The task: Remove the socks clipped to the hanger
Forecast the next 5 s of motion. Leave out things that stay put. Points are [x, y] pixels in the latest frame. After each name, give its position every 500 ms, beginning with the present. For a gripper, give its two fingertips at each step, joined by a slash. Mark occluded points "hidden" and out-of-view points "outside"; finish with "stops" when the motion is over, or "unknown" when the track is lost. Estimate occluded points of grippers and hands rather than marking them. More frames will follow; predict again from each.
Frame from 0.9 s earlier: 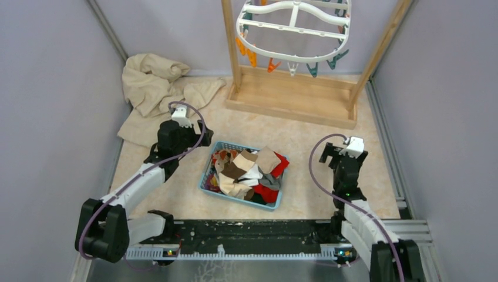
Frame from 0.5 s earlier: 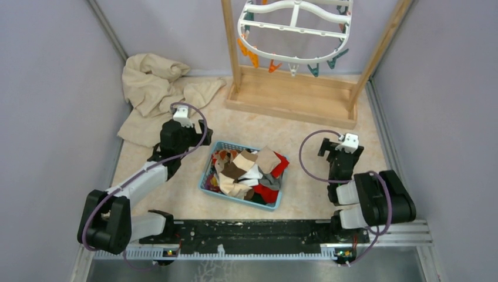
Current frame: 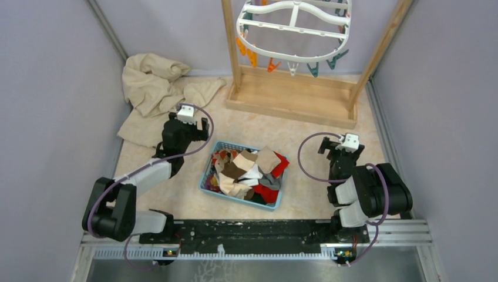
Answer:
robot's left gripper: [187, 121]/[208, 124] [175, 126]/[196, 129] [172, 136]/[193, 139] stops

